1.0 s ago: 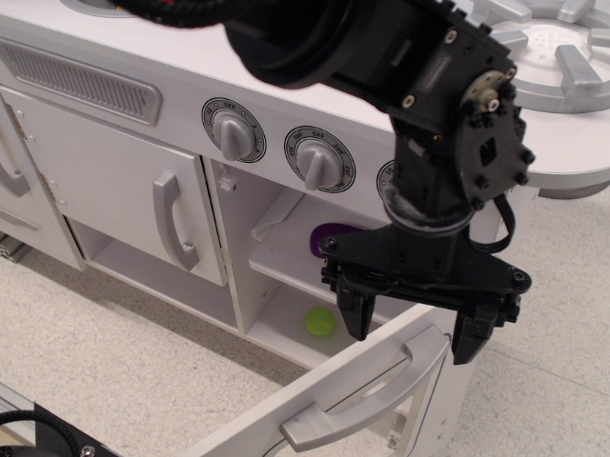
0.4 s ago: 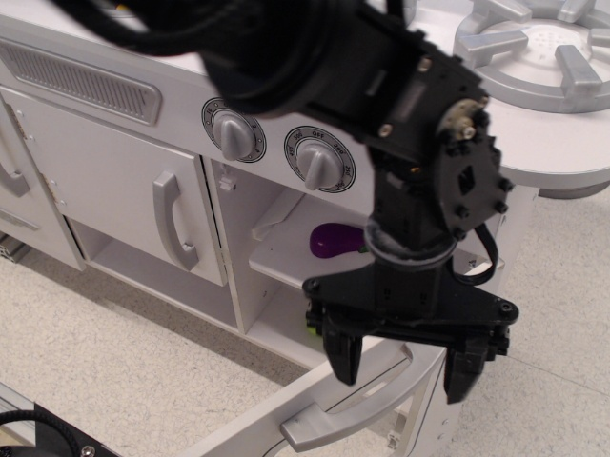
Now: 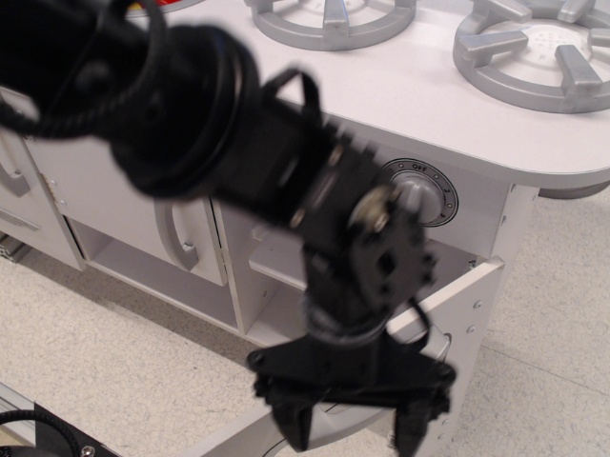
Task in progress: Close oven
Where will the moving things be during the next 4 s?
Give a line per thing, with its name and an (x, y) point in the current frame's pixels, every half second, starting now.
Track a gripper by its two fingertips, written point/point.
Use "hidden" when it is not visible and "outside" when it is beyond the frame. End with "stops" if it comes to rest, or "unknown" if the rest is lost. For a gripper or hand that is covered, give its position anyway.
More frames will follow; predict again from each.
white oven door with window: (351, 438) (342, 428) (335, 408) (327, 388) (320, 368) (321, 362) (324, 328) (340, 299) (340, 299)
black robot gripper: (300, 450)/(405, 455) (283, 449)/(380, 452) (268, 422)/(362, 430) (253, 396)/(344, 407) (237, 369)/(327, 385) (239, 382)/(319, 397) (261, 333)/(338, 342) (276, 296)/(352, 299) (270, 279)/(351, 281)

